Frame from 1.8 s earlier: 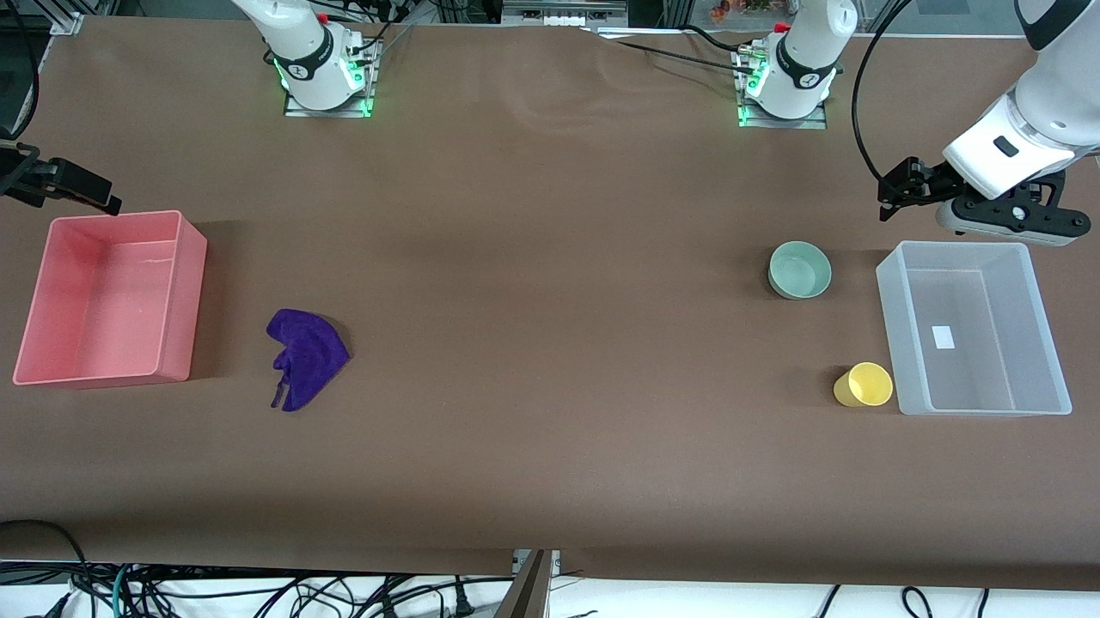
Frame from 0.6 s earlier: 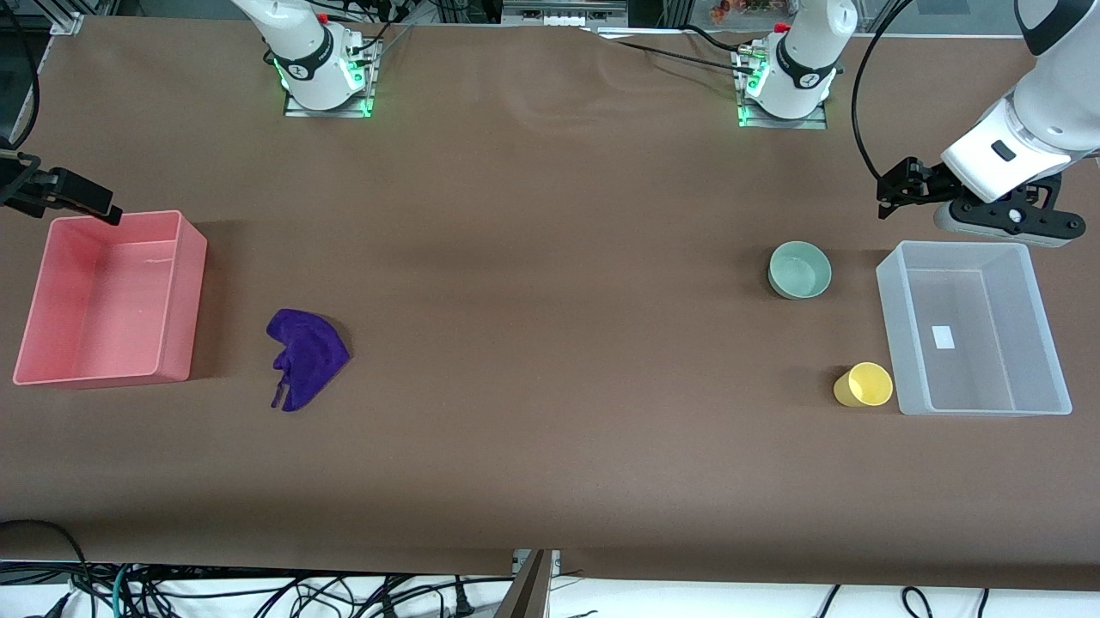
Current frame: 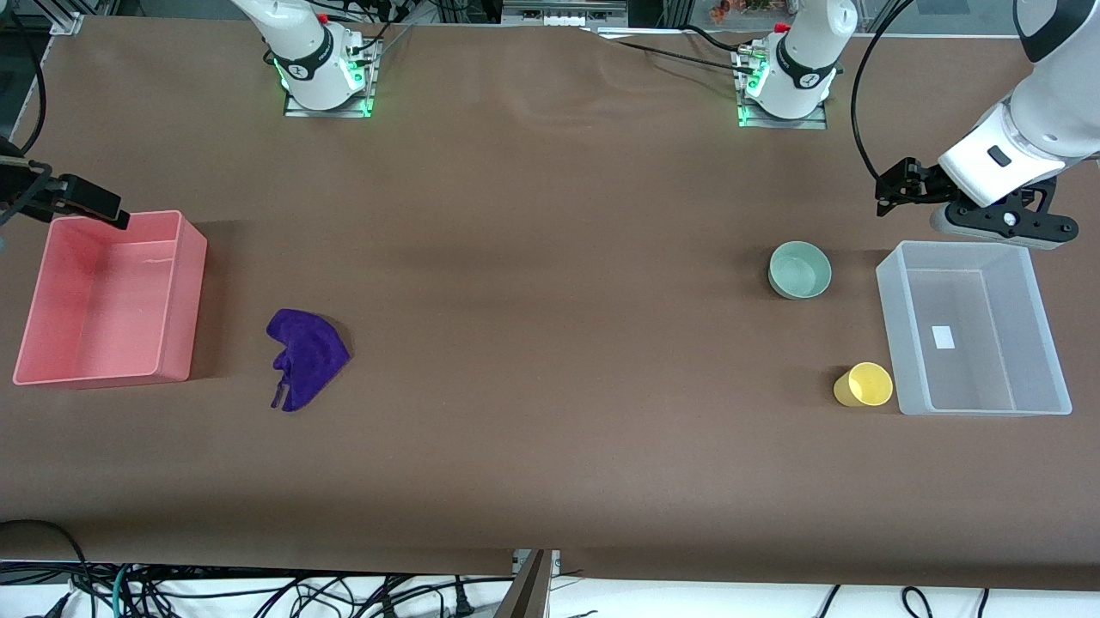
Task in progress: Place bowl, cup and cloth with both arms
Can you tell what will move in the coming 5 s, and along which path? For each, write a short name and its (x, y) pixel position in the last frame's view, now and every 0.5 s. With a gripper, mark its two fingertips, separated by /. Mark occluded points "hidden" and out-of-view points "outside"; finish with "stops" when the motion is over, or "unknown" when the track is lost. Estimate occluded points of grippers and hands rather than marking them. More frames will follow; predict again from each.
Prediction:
purple cloth: (308, 355) (308, 355) (308, 355) (308, 355) (308, 355) (308, 356) (298, 353) (208, 313) (101, 256) (113, 260) (141, 277)
green bowl: (799, 270) (799, 270) (799, 270) (799, 270) (799, 270) (799, 270) (806, 270) (868, 269) (946, 278) (954, 298) (948, 307)
robot's left gripper: (882, 210)/(949, 221) (881, 207)/(948, 218) (880, 201)/(946, 212) (847, 243)/(903, 253) (814, 274)/(859, 291) (808, 280)/(832, 296) (817, 292)/(819, 293) (878, 283)/(880, 284) (984, 295)/(986, 296) (976, 317)/(977, 319) (973, 316)/(999, 336)
robot's right gripper: (54, 216)/(123, 222) (77, 233)/(142, 239) (125, 274)/(183, 280) (204, 317)/(252, 322) (257, 342)/(302, 343) (284, 354)/(323, 356) (301, 358)/(307, 358) (205, 317)/(208, 317) (55, 247)/(59, 247) (111, 261)/(114, 261) (140, 279)/(146, 279)

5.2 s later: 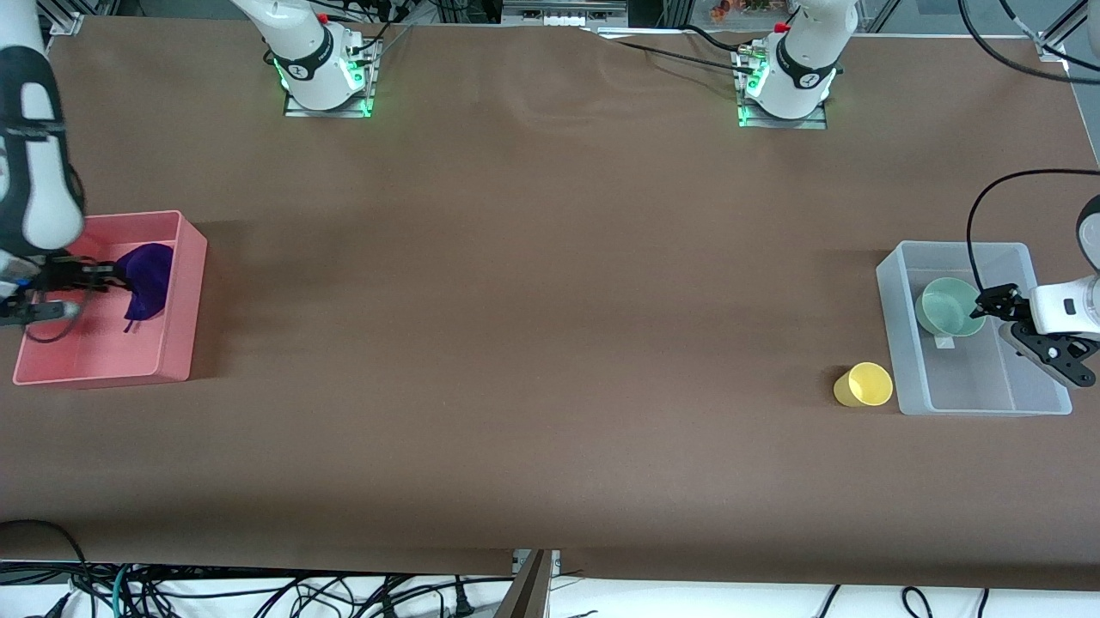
yellow cup: (863, 385) (863, 385) (863, 385) (864, 384) (883, 374) (958, 320) (980, 298) (970, 297) (960, 296) stops
robot's left gripper: (976, 315)/(1018, 348) (910, 350)/(946, 395) (876, 383)/(907, 425) (868, 394)/(882, 414) (882, 399)/(883, 401) (978, 333)/(980, 335) (999, 302)/(1000, 303) (975, 309)/(976, 310) (973, 301)/(987, 322) (990, 268)/(1030, 308) (955, 261)/(1013, 295)
robot's right gripper: (106, 288)/(127, 285) (3, 299)/(65, 286) (72, 281)/(135, 276) (64, 246)/(137, 241) (50, 222)/(126, 221) (67, 218)/(137, 219) stops

